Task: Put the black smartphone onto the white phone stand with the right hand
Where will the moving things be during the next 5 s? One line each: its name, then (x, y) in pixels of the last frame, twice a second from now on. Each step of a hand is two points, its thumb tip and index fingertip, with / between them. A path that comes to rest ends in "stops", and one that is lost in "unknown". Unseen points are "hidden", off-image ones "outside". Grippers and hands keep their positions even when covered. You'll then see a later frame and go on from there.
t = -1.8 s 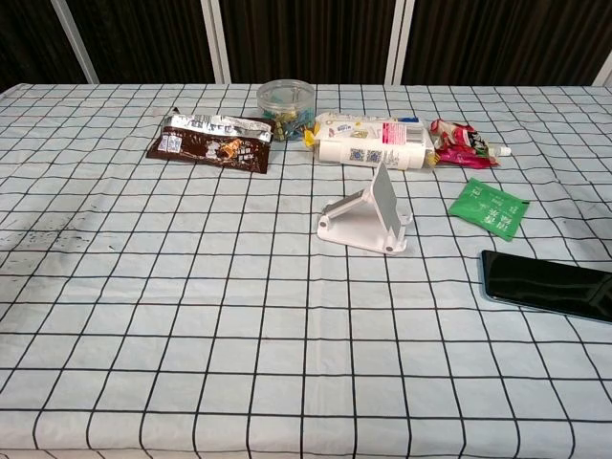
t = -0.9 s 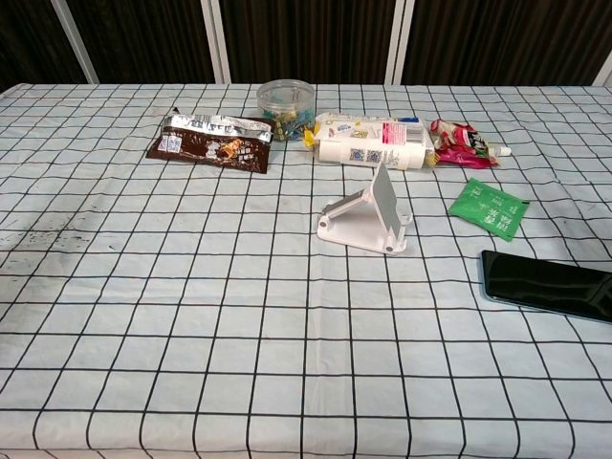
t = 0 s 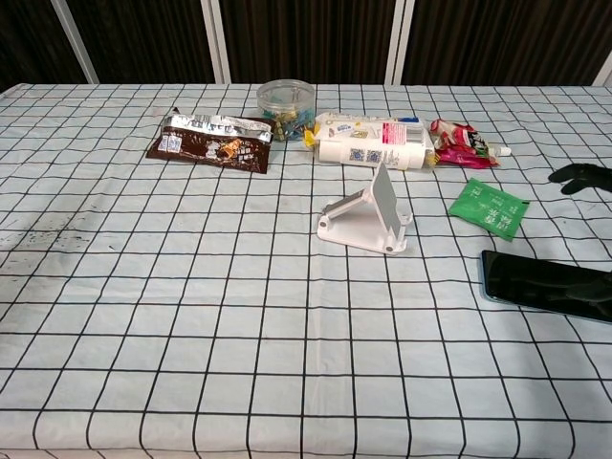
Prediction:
black smartphone: (560, 287) (560, 287) (560, 287) (560, 287) (560, 287) (560, 286) (561, 287) (563, 290) (560, 282) (553, 242) (521, 174)
right robot hand: (568, 293)/(550, 179) (546, 307)/(533, 223) (544, 313)/(533, 241) (545, 314)/(535, 246) (546, 314)/(536, 247) (546, 314)/(536, 254) (547, 315)/(537, 257) (549, 317)/(539, 259) (548, 308)/(539, 251) (540, 266)/(537, 209) (513, 191)/(516, 144)

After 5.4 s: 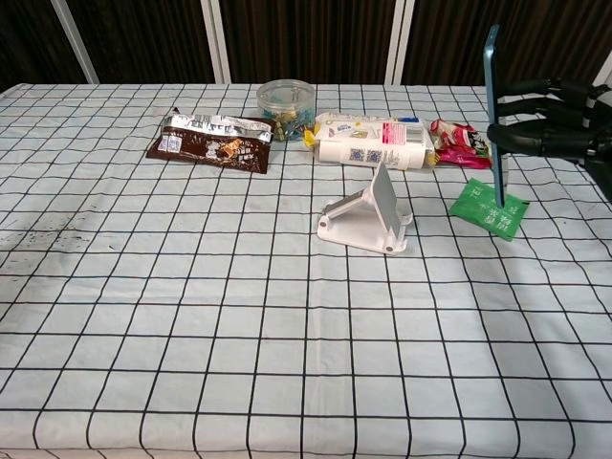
black smartphone: (495, 120) (475, 129) (444, 155) (429, 160) (420, 164) (413, 170) (409, 165) (405, 165) (400, 171) (401, 174) (388, 178)
right robot hand: (491, 132)/(498, 92) (469, 144)/(478, 102) (436, 170)/(442, 128) (418, 176)/(426, 134) (408, 181)/(416, 138) (400, 186)/(407, 143) (396, 181)/(403, 139) (392, 180)/(400, 138) (388, 186)/(395, 144) (388, 188)/(396, 147) (378, 194)/(394, 153)

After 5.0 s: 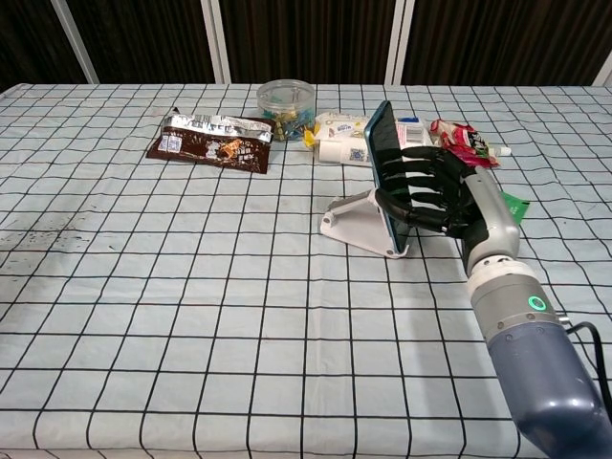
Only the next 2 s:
right robot hand: (378, 194)/(394, 153) (371, 203)/(396, 157) (368, 210)/(427, 136) (410, 191)/(467, 104) (462, 173)/(512, 73)

